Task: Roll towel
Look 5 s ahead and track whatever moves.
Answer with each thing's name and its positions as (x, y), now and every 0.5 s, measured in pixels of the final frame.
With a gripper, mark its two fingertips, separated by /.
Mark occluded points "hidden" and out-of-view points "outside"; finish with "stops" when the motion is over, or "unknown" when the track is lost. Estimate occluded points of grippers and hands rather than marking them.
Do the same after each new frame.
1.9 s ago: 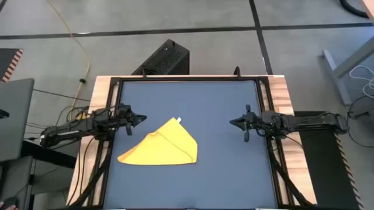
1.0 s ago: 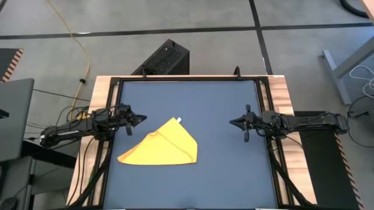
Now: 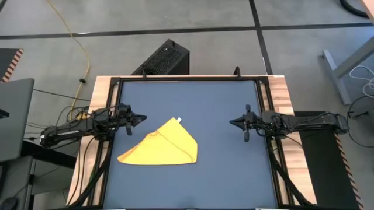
robot's left gripper: (147, 117)/(147, 117) (147, 117)/(147, 117) (147, 116)/(147, 116) (146, 115)/(146, 115) (153, 121)/(153, 121) (153, 121)/(154, 123) (152, 119)/(153, 123) (152, 119)/(153, 123) (152, 122)/(153, 126) (154, 127)/(154, 132) (154, 129)/(155, 134)
robot's right gripper: (229, 123)/(229, 122) (229, 123)/(229, 122) (229, 122)/(229, 121) (231, 108)/(231, 107) (208, 113)/(208, 112) (180, 112)/(182, 107) (172, 117)/(174, 110) (171, 119)/(172, 112) (167, 120)/(169, 113) (169, 122)/(170, 115) (179, 122)/(179, 116)

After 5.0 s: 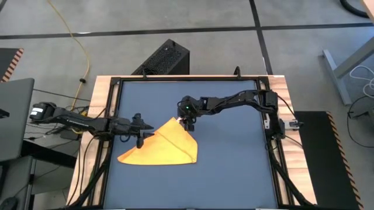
yellow towel: (165, 146) (165, 146) (165, 146) (165, 146) (167, 143) (169, 139) (172, 132) (176, 127) stops
robot's left gripper: (154, 129)/(155, 134) (155, 132)/(156, 137) (156, 133)/(156, 136) (158, 138)/(158, 138) (157, 149)/(157, 149) (155, 161)/(155, 161) (154, 157)/(154, 157) (149, 154)/(149, 154) (150, 154)/(150, 154) (155, 155)/(155, 155) (160, 141)/(160, 141)
robot's right gripper: (179, 122)/(179, 116) (176, 126)/(176, 120) (175, 125)/(175, 119) (173, 122)/(173, 116) (172, 120)/(172, 114) (173, 121)/(173, 119) (187, 99)/(187, 98) (198, 99)/(199, 98) (201, 103)/(203, 98) (196, 142)/(196, 136) (190, 148)/(191, 142)

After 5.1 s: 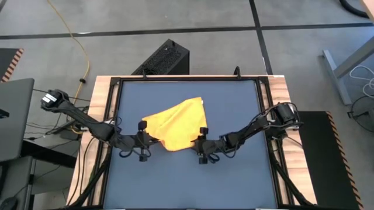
yellow towel: (177, 125) (175, 128) (175, 130) (175, 130) (176, 130) (176, 130) (176, 130) (176, 130) (176, 131) (179, 137) (181, 143)
robot's left gripper: (160, 141)/(160, 141) (153, 156)/(153, 156) (152, 155)/(152, 159) (152, 127)/(154, 132) (145, 120)/(149, 125) (143, 120)/(146, 124) (144, 124)/(144, 124) (147, 121)/(147, 121) (147, 119)/(148, 119) (148, 107)/(148, 107) (153, 130)/(153, 130)
robot's right gripper: (190, 147)/(190, 142) (195, 140)/(195, 134) (196, 101)/(198, 97) (195, 97)/(199, 91) (191, 97)/(195, 91) (191, 98)/(196, 92) (195, 98)/(201, 93) (197, 100)/(201, 96) (194, 97)/(194, 97) (201, 90)/(201, 90) (206, 112)/(206, 112)

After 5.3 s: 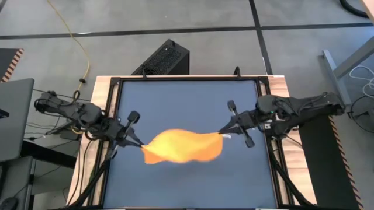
yellow towel: (182, 146) (180, 137) (178, 130) (178, 133) (178, 135) (178, 135) (178, 135) (179, 136) (179, 136) (179, 134) (178, 131)
robot's left gripper: (144, 145)/(144, 145) (151, 122)/(151, 122) (148, 127)/(148, 127) (146, 139)/(146, 139) (148, 146)/(148, 146) (144, 145)/(144, 147) (151, 126)/(151, 129) (154, 128)/(155, 130) (154, 134)/(154, 134) (148, 130)/(148, 130) (148, 129)/(148, 129)
robot's right gripper: (217, 134)/(217, 133) (203, 110)/(203, 110) (206, 117)/(206, 117) (210, 134)/(210, 134) (210, 135)/(211, 133) (211, 134)/(211, 129) (207, 117)/(209, 113) (205, 119)/(207, 115) (206, 124)/(206, 122) (207, 121)/(207, 120) (207, 115)/(208, 114)

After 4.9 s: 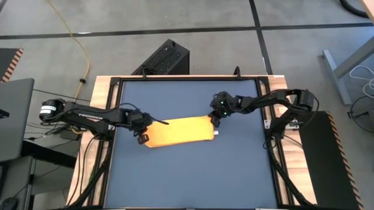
robot's left gripper: (147, 129)/(147, 129) (151, 127)/(151, 128) (166, 141)/(166, 143) (167, 138)/(167, 144) (167, 137)/(166, 144) (165, 138)/(165, 144) (164, 138)/(164, 144) (165, 137)/(164, 144) (161, 139)/(160, 145) (153, 137)/(153, 143) (152, 139)/(152, 145)
robot's right gripper: (208, 116)/(208, 116) (210, 114)/(212, 110) (208, 138)/(208, 132) (209, 140)/(209, 133) (207, 141)/(207, 134) (208, 136)/(208, 130) (213, 129)/(213, 128) (212, 140)/(211, 140) (212, 141)/(212, 141) (212, 141)/(212, 140) (212, 137)/(212, 136)

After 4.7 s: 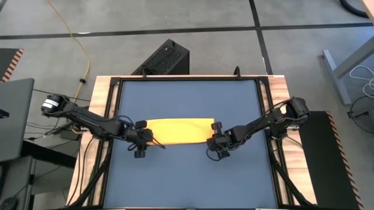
robot's left gripper: (151, 139)/(151, 145) (152, 139)/(152, 145) (152, 138)/(152, 138) (151, 143)/(151, 143) (149, 150)/(148, 153) (158, 148)/(157, 152) (160, 140)/(160, 144) (158, 140)/(159, 143) (157, 133)/(157, 133) (160, 111)/(160, 111) (168, 123)/(168, 123)
robot's right gripper: (212, 139)/(212, 138) (212, 136)/(212, 136) (213, 133)/(213, 133) (215, 129)/(215, 129) (216, 130)/(216, 130) (216, 132)/(216, 130) (218, 140)/(217, 135) (204, 124)/(204, 120) (211, 123)/(211, 120) (214, 130)/(216, 127) (207, 126)/(208, 123)

